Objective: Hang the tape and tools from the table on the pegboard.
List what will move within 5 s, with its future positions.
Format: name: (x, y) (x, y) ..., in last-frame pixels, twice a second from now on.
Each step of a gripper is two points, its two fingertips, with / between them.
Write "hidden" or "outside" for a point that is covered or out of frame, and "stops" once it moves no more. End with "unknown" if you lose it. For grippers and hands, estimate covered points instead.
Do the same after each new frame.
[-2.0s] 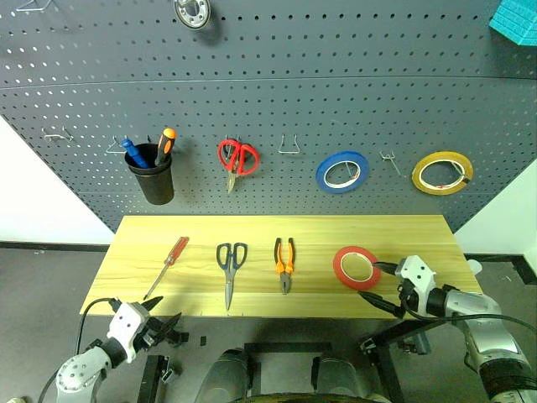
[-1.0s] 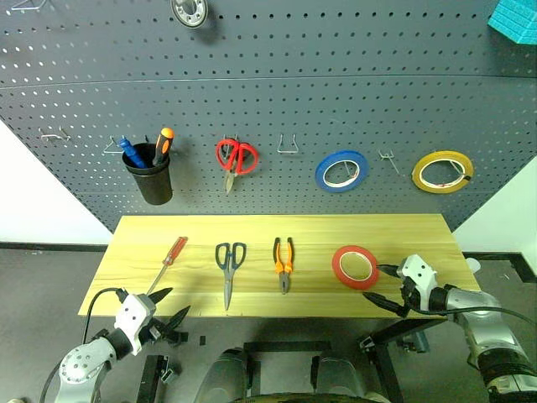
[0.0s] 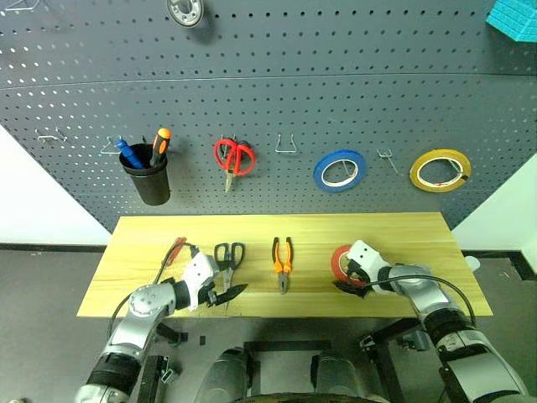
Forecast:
red tape roll: (354, 267) (353, 266) (357, 256) (381, 211) (402, 167) (389, 169) (376, 171) (365, 168) (355, 162) (357, 160) (352, 159)
orange and black pliers: (282, 264) (282, 264) (282, 264) (282, 264) (282, 264) (279, 264) (276, 263) (270, 261) (263, 259) (263, 255) (262, 253)
blue-handled scissors: (228, 271) (228, 271) (228, 271) (228, 271) (228, 271) (225, 271) (221, 271) (216, 270) (210, 269) stops
red-handled screwdriver: (165, 265) (165, 265) (165, 265) (165, 265) (164, 265) (161, 266) (157, 268) (151, 269) (143, 272) stops
left gripper: (235, 263)/(248, 284) (243, 261)/(256, 284) (248, 263)/(259, 287) (265, 232)/(280, 257) (279, 207)/(300, 231) (252, 221)/(269, 243) (224, 236)/(238, 256) (188, 257)/(199, 277) (184, 259)/(196, 280) (186, 260)/(199, 280) (190, 259)/(202, 278)
right gripper: (345, 258)/(332, 283) (342, 265)/(333, 285) (347, 264)/(344, 269) (372, 224)/(368, 226) (394, 183)/(389, 183) (359, 212)/(350, 220) (324, 241)/(310, 258) (274, 246)/(264, 265) (263, 249)/(261, 271) (263, 244)/(260, 265) (258, 244)/(255, 263)

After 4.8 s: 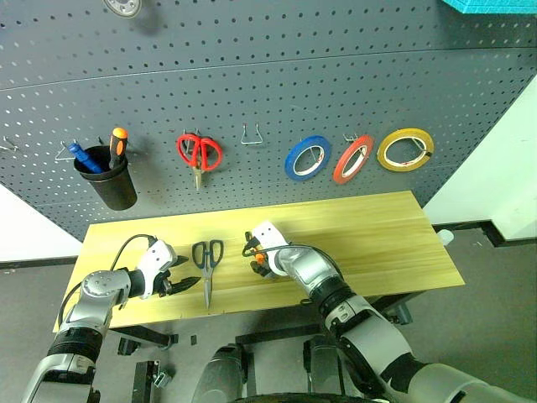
red tape roll: (353, 160) (351, 159) (349, 158) (349, 158) (349, 158) (349, 158) (351, 157) (357, 158) (359, 159) (360, 156) (364, 151)
orange and black pliers: (261, 254) (263, 251) (263, 248) (261, 250) (261, 251) (261, 250) (252, 242) (226, 173) (227, 93) (240, 69) (245, 72)
red-handled screwdriver: (141, 272) (140, 272) (138, 273) (138, 273) (138, 273) (138, 273) (138, 273) (140, 270) (141, 269) (140, 267) (140, 261)
left gripper: (189, 259)/(201, 278) (191, 259)/(204, 278) (192, 259)/(206, 278) (194, 261)/(207, 280) (194, 262)/(207, 281) (194, 262)/(207, 281) (182, 238)/(200, 256) (161, 203)/(186, 217) (172, 197)/(198, 210) (188, 209)/(212, 225) (192, 222)/(216, 239)
right gripper: (255, 243)/(251, 264) (263, 246)/(262, 262) (266, 249)/(265, 260) (264, 246)/(263, 262) (259, 243)/(257, 262) (260, 247)/(259, 260) (262, 244)/(259, 253) (246, 178)/(233, 196) (245, 103)/(224, 119) (253, 81)/(230, 91) (257, 84)/(234, 94)

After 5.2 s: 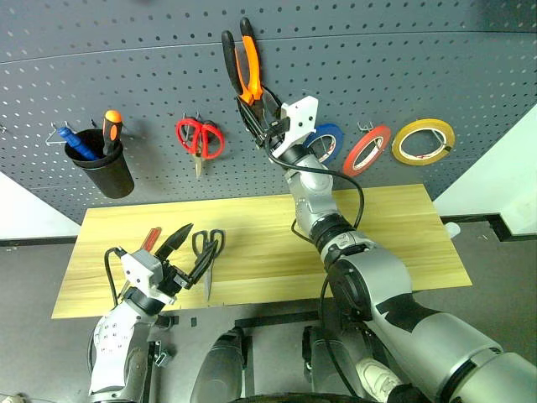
orange and black pliers: (248, 76) (251, 85) (254, 104) (260, 110) (266, 114) stops
blue-handled scissors: (208, 259) (207, 259) (207, 259) (210, 260) (213, 260) (212, 260) (212, 260) (202, 246) (191, 231) (167, 185) (164, 151)
left gripper: (193, 223)/(217, 240) (193, 226)/(218, 242) (187, 219)/(213, 234) (171, 208)/(199, 223) (174, 242)/(204, 244) (199, 256)/(225, 259) (205, 264)/(219, 265) (196, 252)/(207, 253) (187, 238)/(196, 239) (167, 197)/(179, 198) (166, 162)/(178, 165)
right gripper: (259, 86)/(237, 97) (263, 94)/(241, 104) (281, 89)/(243, 115) (299, 118)/(270, 169) (304, 209)/(291, 247) (303, 227)/(294, 264) (310, 233)/(301, 269) (310, 219)/(299, 257) (310, 204)/(296, 243) (311, 164)/(294, 206) (306, 157)/(289, 199)

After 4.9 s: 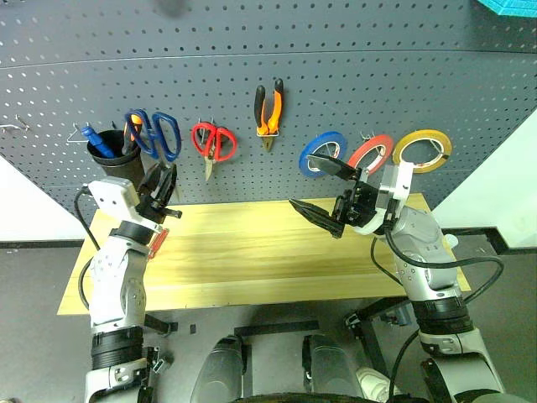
red tape roll: (370, 158) (368, 158) (368, 158) (365, 158) (363, 156) (360, 154) (356, 153) (361, 154) (365, 158) (360, 160) (354, 161)
orange and black pliers: (268, 116) (267, 116) (267, 116) (265, 117) (262, 116) (258, 114) (253, 113) (260, 114) (266, 117) (261, 120) (257, 123)
blue-handled scissors: (160, 150) (191, 154) (194, 158) (196, 162) (199, 160) (193, 158) (184, 156) (193, 157) (203, 159) (198, 160) (192, 164)
red-handled screwdriver: (148, 259) (147, 260) (147, 260) (146, 260) (144, 261) (145, 262) (150, 258) (94, 164) (43, 80) (66, 95) (99, 144)
left gripper: (163, 162)/(175, 165) (188, 165)/(200, 169) (157, 211)/(179, 212) (136, 241)/(162, 243) (135, 250)/(156, 253) (138, 255)/(152, 258) (149, 250)/(156, 253) (96, 165)/(108, 165) (37, 80)/(56, 79) (48, 84)/(70, 84) (54, 95)/(87, 99)
right gripper: (306, 156)/(289, 199) (305, 160)/(288, 202) (305, 214)/(297, 257) (309, 258)/(309, 301) (319, 262)/(315, 303) (326, 263)/(319, 304) (317, 233)/(308, 276) (305, 195)/(295, 237) (305, 171)/(295, 210) (308, 164)/(297, 202) (311, 176)/(297, 215)

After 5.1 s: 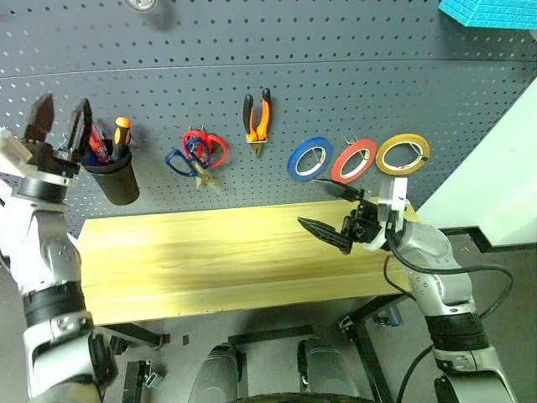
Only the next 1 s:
orange and black pliers: (257, 123) (256, 128) (256, 137)
red-handled screwdriver: (102, 153) (105, 154) (112, 164)
left gripper: (50, 93)/(86, 98) (171, 246)/(192, 261) (149, 293)/(172, 302)
right gripper: (311, 180)/(297, 218) (347, 236)/(333, 266) (388, 259)/(369, 281)

